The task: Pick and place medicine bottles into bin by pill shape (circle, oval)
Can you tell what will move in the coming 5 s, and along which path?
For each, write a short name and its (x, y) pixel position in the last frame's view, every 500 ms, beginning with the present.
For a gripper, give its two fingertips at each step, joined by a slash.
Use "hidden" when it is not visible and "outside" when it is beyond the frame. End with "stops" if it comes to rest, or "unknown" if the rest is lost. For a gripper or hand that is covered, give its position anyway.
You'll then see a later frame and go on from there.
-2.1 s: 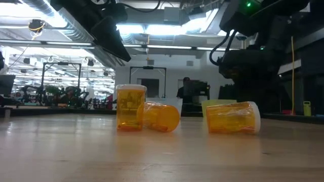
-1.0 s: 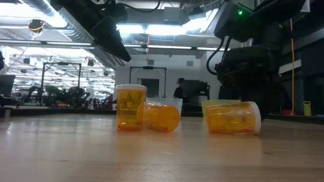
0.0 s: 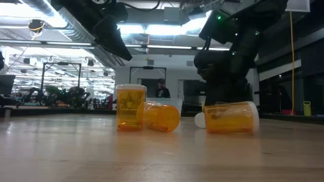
small white medicine bottle: (204, 120) (206, 120) (203, 120) (200, 119) (195, 118) (192, 118) stops
robot's left gripper: (130, 60)/(131, 59) (131, 58)/(131, 58) (133, 57)/(133, 57) (133, 57)/(133, 57) (133, 57)/(133, 57) (133, 57)/(134, 56) (139, 51)/(142, 47) (165, 52)/(170, 47) (188, 66)/(193, 63) (189, 98)/(196, 98) (190, 103)/(197, 104)
robot's right gripper: (206, 113)/(213, 119) (214, 106)/(217, 115) (213, 109)/(219, 117) (206, 122)/(216, 129) (191, 116)/(201, 121) (183, 91)/(191, 98) (223, 47)/(228, 55) (244, 52)/(250, 55) (249, 53)/(256, 54) (254, 55)/(262, 56) (254, 55)/(261, 56)

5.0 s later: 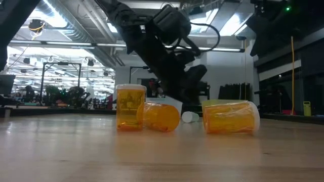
small white medicine bottle: (190, 117) (190, 117) (190, 117) (187, 107) (172, 57) (167, 66) (163, 76) (158, 85) hidden hidden hidden
robot's left gripper: (190, 103)/(197, 104) (184, 115)/(192, 117) (180, 119)/(187, 121) (182, 117)/(187, 118) (179, 76)/(183, 76) (157, 85)/(161, 87) (159, 89)/(162, 90) (159, 89)/(162, 89) (158, 89)/(163, 90) (157, 88)/(163, 89) (162, 88)/(169, 89)

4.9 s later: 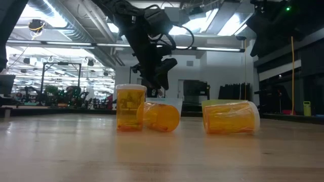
amber pill bottle with white cap: (131, 108) (131, 108) (131, 108) (131, 108) (170, 109) (186, 109) (196, 109) (206, 109) stops
amber pill bottle with white cap: (158, 117) (158, 117) (158, 117) (158, 117) (192, 117) (201, 117) (205, 117) (209, 117) stops
amber pill bottle with white cap: (231, 118) (231, 118) (231, 118) (231, 118) (237, 118) (239, 118) stops
robot's left gripper: (160, 88)/(167, 89) (155, 91)/(161, 91) (97, 93)/(99, 92) (95, 109)/(92, 104) (148, 126)/(153, 121) (182, 106)/(190, 104) (173, 96)/(180, 91) (122, 65)/(122, 64) (104, 51)/(104, 50) (106, 54)/(107, 51) (111, 51)/(112, 48)
robot's right gripper: (254, 55)/(261, 56) (254, 55)/(261, 56) (254, 55)/(261, 56) (253, 55)/(261, 56) (254, 56)/(261, 57) (254, 56)/(261, 57) (254, 56)/(261, 57) (282, 68)/(290, 72) outside outside outside

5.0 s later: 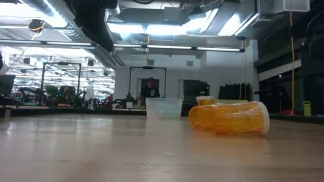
amber pill bottle with white cap: hidden hidden (323, 108) (280, 86) (234, 75) (224, 80) hidden hidden hidden hidden hidden
robot's left gripper: (111, 51)/(112, 48) (111, 51)/(111, 48) (110, 51)/(111, 49) (110, 51)/(111, 48) (111, 51)/(112, 48) (111, 51)/(113, 48) (111, 51)/(113, 48) (109, 52)/(110, 50) (109, 52)/(110, 50) (103, 61)/(102, 61) (85, 68)/(80, 69)
robot's right gripper: outside outside outside (259, 82)/(272, 84) (225, 80)/(234, 81) (219, 85)/(227, 87) (217, 85)/(230, 87) (203, 76)/(213, 81) (207, 78)/(216, 83) (210, 84)/(219, 88) (211, 84)/(220, 89)

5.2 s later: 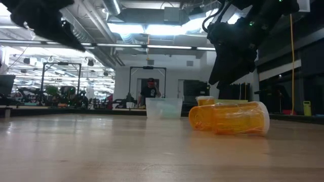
amber pill bottle with white cap: (206, 109) (206, 109) (206, 109) (206, 109) (206, 109) (206, 109) (203, 109) (192, 109) (188, 109) (188, 109) (190, 98)
robot's left gripper: (85, 51)/(81, 50) (93, 42)/(90, 38) (95, 50)/(91, 46) (91, 63)/(87, 59) (90, 68)/(84, 65) stops
robot's right gripper: (211, 83)/(220, 89) (208, 81)/(217, 87) (205, 80)/(212, 86) (205, 80)/(212, 86) (205, 80)/(212, 86) (209, 84)/(221, 89) (209, 104)/(222, 104) (196, 119)/(208, 116) (183, 107)/(195, 105) (183, 107)/(194, 107) (179, 98)/(187, 99)

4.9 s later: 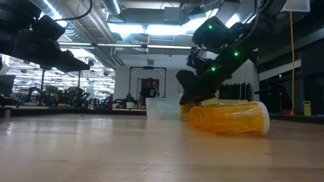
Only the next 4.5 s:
amber pill bottle with white cap: (187, 106) (205, 66) (229, 76) (229, 80) (229, 88) hidden hidden hidden hidden hidden
robot's right gripper: (182, 104)/(189, 104) (200, 65)/(209, 66) (226, 76)/(235, 76) (225, 80)/(235, 79) (224, 80)/(236, 79) (222, 80)/(236, 78) (215, 80)/(228, 81) (208, 55)/(211, 68) (218, 40)/(217, 57) (217, 63)/(215, 77)

